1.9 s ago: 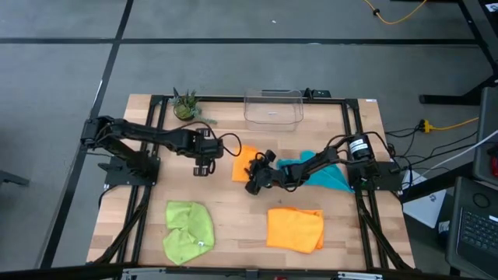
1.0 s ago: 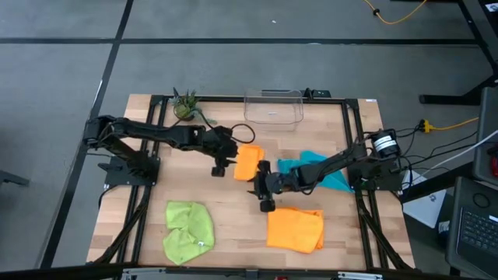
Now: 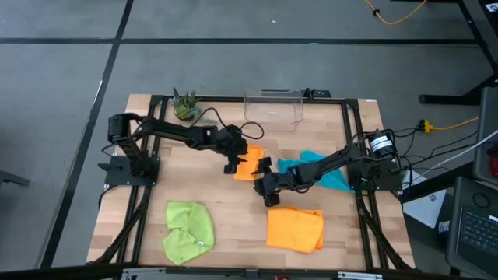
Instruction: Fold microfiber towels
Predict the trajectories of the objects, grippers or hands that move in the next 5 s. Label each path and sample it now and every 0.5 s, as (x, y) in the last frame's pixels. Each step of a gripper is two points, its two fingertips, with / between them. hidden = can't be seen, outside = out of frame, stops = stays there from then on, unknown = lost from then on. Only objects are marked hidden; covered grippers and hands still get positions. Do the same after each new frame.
orange microfiber towel: (248, 163) (248, 164) (248, 166) (248, 170) (249, 170) (261, 147) (275, 108) (275, 101) (269, 104) (265, 112) (265, 113)
robot's left gripper: (247, 154)/(246, 161) (248, 158)/(248, 164) (249, 163)/(248, 170) (249, 171)/(248, 178) (249, 165)/(248, 172) (235, 151)/(235, 159) (235, 158)/(234, 166) stops
robot's right gripper: (254, 188)/(252, 174) (258, 184)/(254, 171) (256, 181)/(252, 169) (255, 181)/(253, 174) (254, 180)/(254, 179) (261, 151)/(261, 150) (280, 106)/(280, 105) (282, 96)/(282, 95) (273, 101)/(275, 98) (260, 113)/(266, 103) (265, 122)/(268, 112)

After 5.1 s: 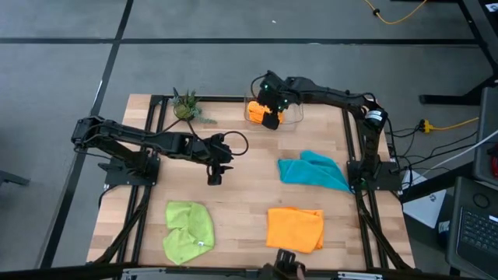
orange microfiber towel: (265, 113) (265, 113) (265, 113) (266, 113) (269, 114) (272, 117) (273, 118) stops
robot's right gripper: (264, 117)/(268, 107) (265, 117)/(267, 109) (263, 120)/(265, 112) (267, 115)/(268, 112) (273, 112)/(273, 112) (278, 123)/(279, 118) (262, 106)/(267, 101) (263, 122)/(266, 118) (263, 126)/(266, 122) (267, 109)/(271, 104) (277, 124)/(279, 118)

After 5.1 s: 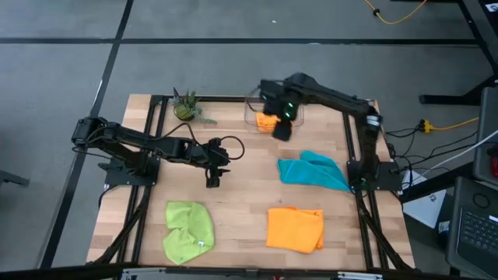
teal microfiber towel: (314, 171) (314, 171) (314, 171) (313, 172) (306, 176) (302, 178) (298, 181) (288, 176) (278, 170) (274, 171) (270, 171)
robot's left gripper: (230, 163)/(230, 171) (230, 163)/(230, 171) (232, 163)/(232, 171) (233, 163)/(233, 170) (233, 163)/(233, 170) (233, 163)/(233, 170) (233, 163)/(233, 170) (236, 163)/(235, 171) (243, 164)/(243, 172) stops
robot's right gripper: (283, 131)/(285, 125) (297, 169)/(298, 162) (297, 170)/(299, 164) (305, 167)/(308, 160) (296, 173)/(297, 167) (285, 174)/(286, 168) (281, 183)/(282, 177) (275, 176)/(275, 175) (259, 167)/(259, 167) (242, 170)/(242, 170) (245, 172)/(245, 172)

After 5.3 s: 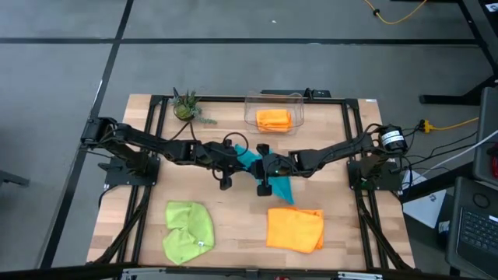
teal microfiber towel: (268, 171) (263, 169) (258, 166) (256, 165) (254, 164) (253, 163) (254, 159) (248, 161) (248, 174) (243, 176) (240, 159)
robot's left gripper: (246, 167)/(246, 169) (239, 160)/(239, 160) (235, 157)/(235, 157) (233, 149)/(233, 149) (233, 146)/(233, 146) (232, 147)/(232, 147) (235, 147)/(235, 147) (225, 149)/(225, 149) (218, 171)/(218, 171) (219, 153)/(219, 153) (220, 137)/(220, 137)
robot's right gripper: (245, 171)/(245, 171) (261, 173)/(261, 169) (271, 194)/(272, 188) (264, 196)/(265, 191) (264, 202)/(265, 197) (264, 197)/(265, 193) (270, 187)/(270, 187) (284, 159)/(284, 159) (289, 170)/(289, 170) (271, 144)/(271, 144) (268, 130)/(268, 130)

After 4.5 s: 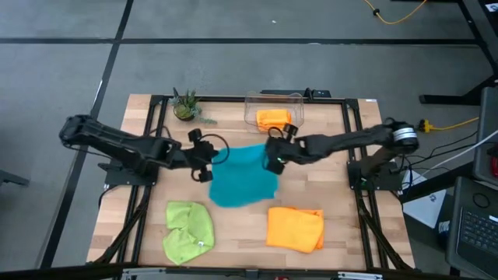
teal microfiber towel: (243, 176) (240, 159) (239, 169) (238, 172) (238, 174) stops
robot's left gripper: (219, 153)/(219, 153) (220, 137)/(220, 137) (213, 161)/(213, 161) (208, 177)/(208, 179) (208, 171)/(209, 181) (211, 182)/(211, 191) (212, 183)/(212, 192) (213, 188)/(212, 197) (209, 202)/(207, 211) (211, 197)/(209, 206) (211, 197)/(209, 206)
robot's right gripper: (271, 144)/(271, 144) (268, 130)/(268, 130) (268, 158)/(268, 158) (269, 182)/(270, 178) (270, 199)/(271, 191) (267, 191)/(268, 183) (269, 187)/(271, 179) (261, 180)/(264, 173) stops

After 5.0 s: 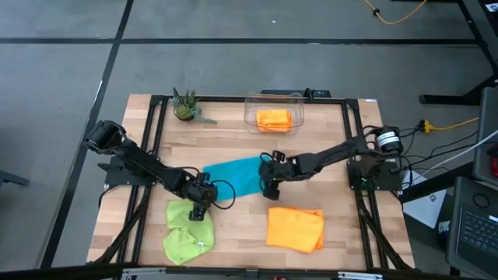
robot's right gripper: (262, 181)/(264, 173) (271, 190)/(270, 182) (272, 190)/(271, 182) (270, 189)/(270, 181) (270, 195)/(269, 187) (272, 195)/(271, 186) (273, 196)/(272, 188) (273, 191)/(273, 191) (271, 194)/(271, 189) (271, 195)/(270, 186) (272, 193)/(272, 184)

